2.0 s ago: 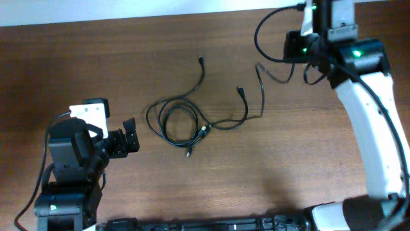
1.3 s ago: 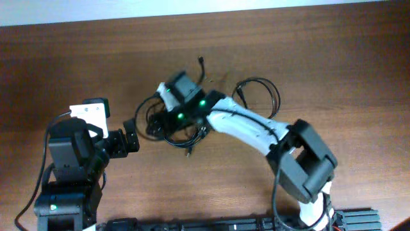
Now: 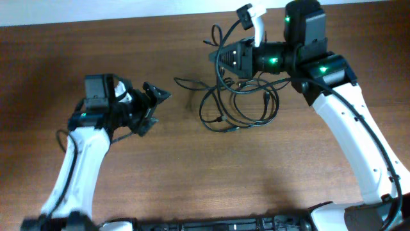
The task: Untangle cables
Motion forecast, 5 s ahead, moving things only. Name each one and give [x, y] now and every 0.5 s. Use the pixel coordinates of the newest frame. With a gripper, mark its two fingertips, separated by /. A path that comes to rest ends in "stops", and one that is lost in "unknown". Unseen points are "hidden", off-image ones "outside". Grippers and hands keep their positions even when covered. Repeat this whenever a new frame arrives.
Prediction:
black cable, loosely looped: [225, 87] [254, 91] [393, 95] hidden hidden [395, 86] [381, 51] [378, 49] [375, 49] stops
black cable, kinked: [215, 104] [199, 103] [177, 104] [196, 105] [196, 105] [196, 105] [196, 105] [196, 105] [194, 105] [187, 106] [186, 105]
robot's left gripper: [157, 117]/[170, 93] [162, 101]/[162, 101] [145, 105]/[145, 105] [167, 114]/[191, 105] [167, 114]/[191, 105] [167, 114]/[191, 105] [167, 115]/[190, 106] [167, 115]/[190, 105] [167, 115]/[190, 105] [124, 103]/[148, 86] [95, 113]/[120, 92]
robot's right gripper: [210, 58]/[210, 58] [295, 31]/[295, 31] outside outside [387, 84]/outside [378, 38]/[378, 38] [387, 12]/[387, 12] [359, 10]/[391, 17] [228, 70]/[251, 69] [196, 105]/[217, 94] [154, 127]/[154, 127]

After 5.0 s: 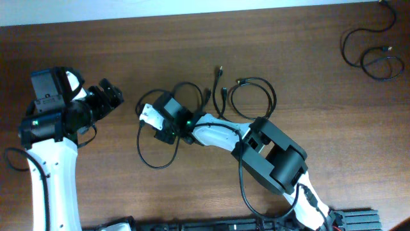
black cable, kinked: [186, 105] [275, 45] [314, 48] [342, 81] [370, 113] [378, 128] [377, 126] [375, 125] [380, 138] stops
black cable, round coil: [247, 101] [256, 95] [259, 99] [259, 99] [259, 99] [259, 99] [259, 99] [259, 99] [259, 99] [259, 99] [257, 93]
robot's right gripper: [154, 127]/[154, 127] [315, 12]/[316, 12] outside outside outside [400, 102]/outside [405, 88]/outside [370, 92]/[370, 92] [309, 60]/[326, 67] [228, 118]/[245, 99] [231, 115]/[244, 106]

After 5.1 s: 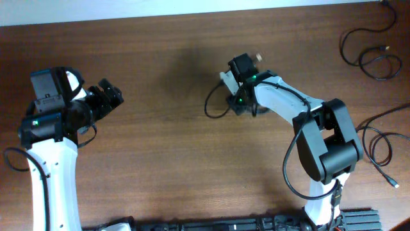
black cable, round coil: [256, 92] [299, 50] stops
robot's left gripper: [95, 113]/[120, 92] [95, 113]/[120, 92] [95, 113]/[120, 92] [95, 113]/[120, 92] [95, 113]/[120, 92] [95, 113]/[120, 92] [95, 113]/[120, 92] [95, 113]/[120, 92] [95, 113]/[120, 92] [83, 130]/[120, 116] [96, 149]/[130, 143]
robot's right gripper: [237, 104]/[237, 104] [282, 59]/[286, 56] [270, 31]/[306, 14] [354, 97]/[408, 96] [375, 195]/outside [318, 116]/[354, 120] [307, 122]/[339, 127] stops

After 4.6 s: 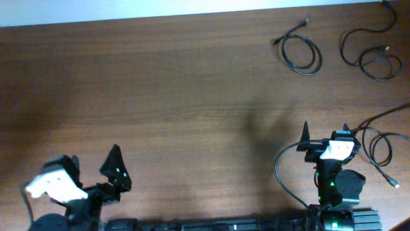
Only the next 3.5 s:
robot's left gripper: [78, 153]/[116, 142] [100, 143]/[133, 137] [108, 137]/[143, 136] stops

